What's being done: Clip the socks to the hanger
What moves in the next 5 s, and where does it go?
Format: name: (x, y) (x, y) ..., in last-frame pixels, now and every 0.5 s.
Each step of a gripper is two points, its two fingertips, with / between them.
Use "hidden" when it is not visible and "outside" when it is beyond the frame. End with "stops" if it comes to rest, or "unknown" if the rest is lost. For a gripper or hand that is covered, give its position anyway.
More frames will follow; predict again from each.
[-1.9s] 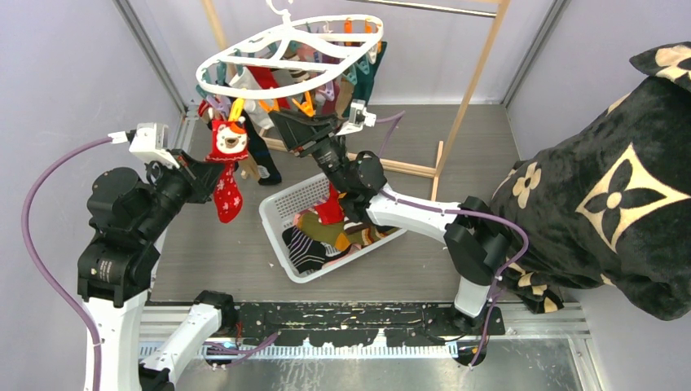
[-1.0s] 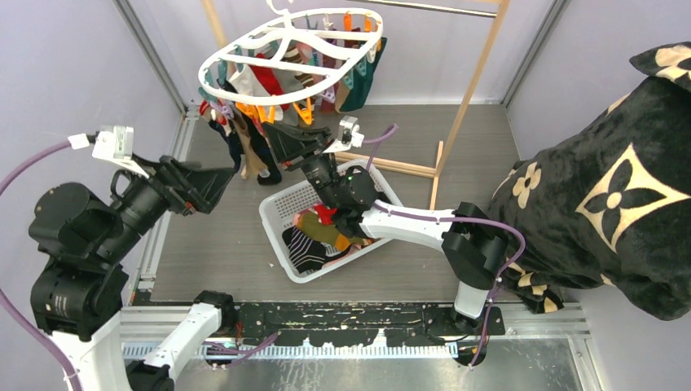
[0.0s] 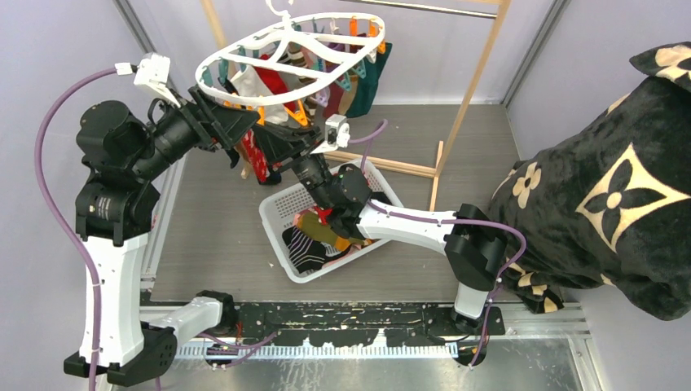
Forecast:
red patterned Christmas sock: (255, 152) (255, 150) (254, 148) hidden hidden (239, 148) (239, 149) stops
robot's left gripper: (238, 111)/(258, 112) (250, 111)/(264, 110) (249, 111)/(261, 110) (250, 110)/(255, 109) (241, 111)/(245, 111) (237, 113)/(241, 112) (237, 115)/(242, 114) stops
robot's right gripper: (253, 125)/(258, 122) (250, 124)/(255, 121) (248, 124)/(253, 121) (237, 133)/(251, 124) (287, 167)/(319, 152) (351, 180)/(380, 178) (344, 220)/(365, 214) (349, 226)/(355, 224) (333, 213)/(337, 212) (341, 224)/(352, 221) (346, 221)/(346, 221)

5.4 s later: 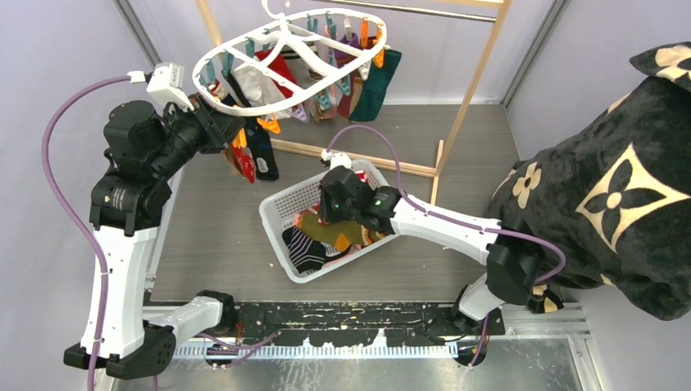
mustard sock with striped cuff: (354, 214) (349, 212) (344, 209) (339, 208) (336, 207) (337, 208) (337, 211) (316, 211) (301, 195) (287, 182) (275, 187)
robot's right gripper: (322, 210)/(322, 210) (306, 218)/(326, 210) (339, 225)/(347, 202) (332, 224)/(332, 200) (322, 225)/(319, 213) (317, 231)/(315, 220) (303, 219)/(303, 219) (296, 187)/(296, 187) (297, 158)/(297, 158) (288, 155)/(288, 154) (266, 165)/(266, 164)

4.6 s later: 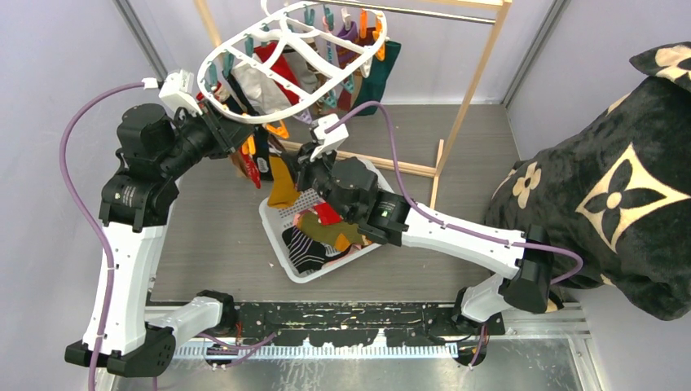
red patterned Christmas sock: (247, 157) (244, 154) (244, 154) (242, 153) (241, 151) (240, 151) (239, 149) (235, 145) (232, 140) (230, 139) (246, 148)
mustard sock with striped cuff: (282, 178) (272, 190) (268, 185) (267, 185) (266, 185) (263, 185) (262, 184) (260, 170) (255, 165) (253, 173) (235, 170)
robot's left gripper: (247, 128)/(251, 127) (245, 126)/(249, 125) (242, 126)/(246, 125) (242, 125)/(246, 124) (242, 125)/(246, 124) (242, 125)/(246, 124) (241, 125)/(246, 124) (222, 139)/(254, 132) (215, 175)/(247, 179) (240, 169)/(259, 172) (232, 165)/(233, 165)
robot's right gripper: (284, 154)/(284, 154) (264, 164)/(264, 164) (259, 160)/(259, 160) (255, 159)/(255, 159) (251, 161)/(251, 161) (249, 159)/(250, 158) (246, 156)/(246, 156) (244, 154)/(244, 153) (245, 148)/(246, 148) (233, 147)/(233, 147) (261, 149)/(282, 141)

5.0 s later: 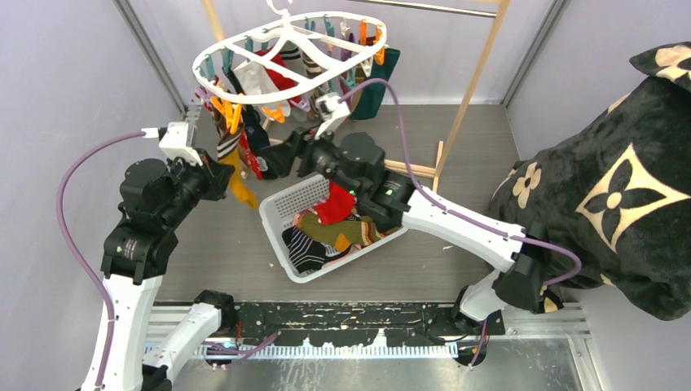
red patterned Christmas sock: (247, 148) (242, 147) (241, 147) (241, 147) (241, 147) (241, 147) (240, 146) (237, 145) (233, 143) (233, 144) (228, 142)
mustard sock with striped cuff: (234, 170) (233, 169) (232, 168) (231, 167) (231, 168) (230, 168) (229, 168) (228, 170) (238, 165) (252, 157) (239, 162)
robot's left gripper: (232, 165)/(233, 165) (228, 160)/(229, 160) (226, 161)/(227, 161) (224, 160)/(226, 160) (224, 160)/(225, 160) (223, 159)/(224, 159) (212, 159)/(229, 158) (202, 164)/(234, 166) (239, 117)/(262, 117) (241, 108)/(257, 107) (242, 108)/(257, 106)
robot's right gripper: (263, 149)/(283, 141) (277, 137)/(290, 128) (266, 132)/(279, 122) (267, 123)/(277, 114) (270, 117)/(274, 112) (268, 118)/(273, 113) (270, 117)/(271, 115) (257, 124)/(261, 122) (245, 122)/(249, 120) stops

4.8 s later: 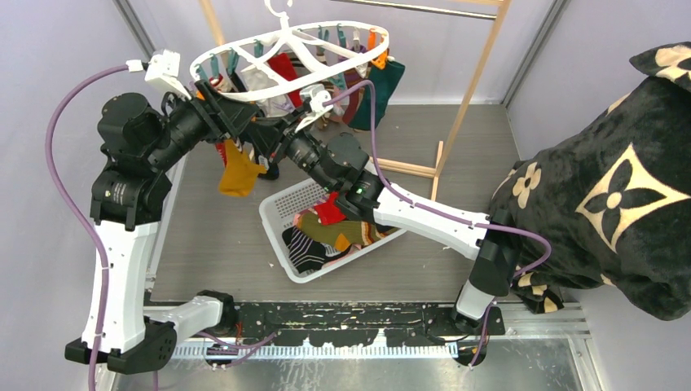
plain red sock with white trim: (337, 202) (337, 202) (337, 202) (337, 202) hidden hidden (330, 205) (326, 197) (311, 186) (281, 176) (269, 169)
robot's left gripper: (241, 107)/(257, 105) (244, 106)/(250, 105) (243, 106)/(246, 105) (237, 113)/(241, 113) (238, 116)/(241, 115) stops
robot's right gripper: (244, 124)/(248, 121) (241, 124)/(248, 120) (276, 150)/(300, 137) (315, 197)/(338, 186) (316, 225)/(330, 214) (321, 220)/(335, 210) (324, 222)/(329, 218) (323, 198)/(323, 198) (309, 172)/(310, 172) (277, 160)/(278, 160) (263, 152)/(263, 151)

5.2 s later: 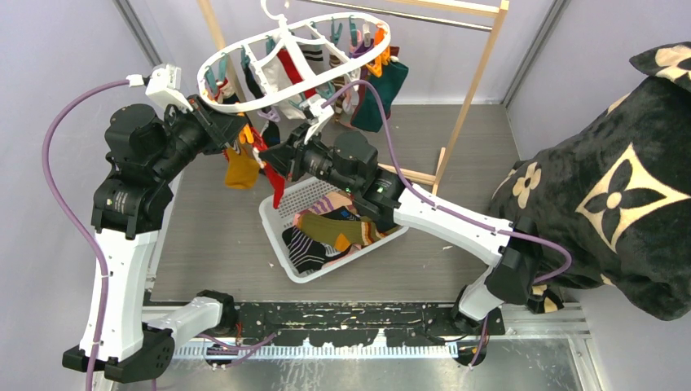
red patterned Christmas sock: (231, 140) (231, 140) (231, 140) (230, 140) (225, 138) (218, 134) stops
mustard sock with striped cuff: (242, 161) (242, 161) (242, 161) (242, 161) (245, 159) (240, 152) (243, 150) (248, 149) stops
plain red sock with white trim: (269, 166) (267, 167) (265, 168) (264, 169) (265, 165) (261, 160) (255, 160) (248, 158) (241, 157) stops
robot's left gripper: (239, 119)/(242, 118) (239, 119)/(242, 118) (239, 119)/(242, 118) (239, 118)/(243, 117) (222, 137)/(249, 130) (237, 175)/(257, 175) (250, 165)/(254, 165) (238, 161)/(240, 161) (230, 160)/(231, 159) stops
robot's right gripper: (261, 153)/(262, 152) (257, 152)/(257, 152) (252, 151)/(253, 151) (252, 144)/(253, 143) (252, 140)/(253, 139) (246, 133)/(247, 133) (238, 139)/(239, 138) (261, 145)/(282, 136) (286, 124)/(301, 117) (279, 112)/(289, 107) (283, 108)/(290, 106)

